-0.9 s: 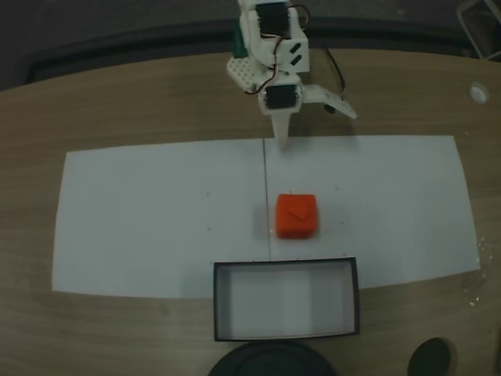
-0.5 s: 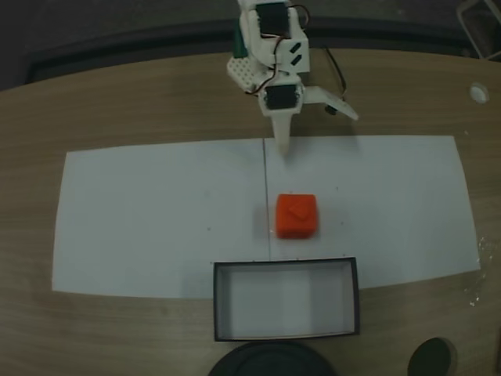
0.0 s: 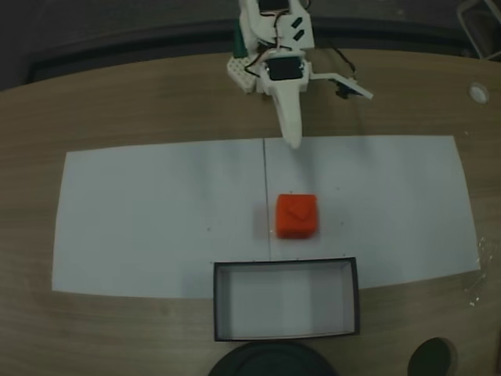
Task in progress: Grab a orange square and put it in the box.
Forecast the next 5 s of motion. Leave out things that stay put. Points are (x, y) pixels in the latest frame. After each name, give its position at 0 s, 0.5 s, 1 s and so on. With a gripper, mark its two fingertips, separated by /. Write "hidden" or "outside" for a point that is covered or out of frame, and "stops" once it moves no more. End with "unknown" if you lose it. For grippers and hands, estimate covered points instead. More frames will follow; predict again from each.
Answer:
orange cube: (297, 216) (297, 216) (306, 209) (315, 201) (310, 226) (289, 276) (276, 289) (277, 291) stops
gripper: (298, 144)/(298, 144) (315, 175)/(307, 147) (299, 213)/(297, 178) (300, 222)/(299, 207) (318, 228)/(315, 217) (289, 295)/(289, 279) (283, 298)/(284, 263) (330, 222)/(327, 215) (318, 17)/(318, 17) (289, 48)/(289, 48) (283, 166)/(283, 166)

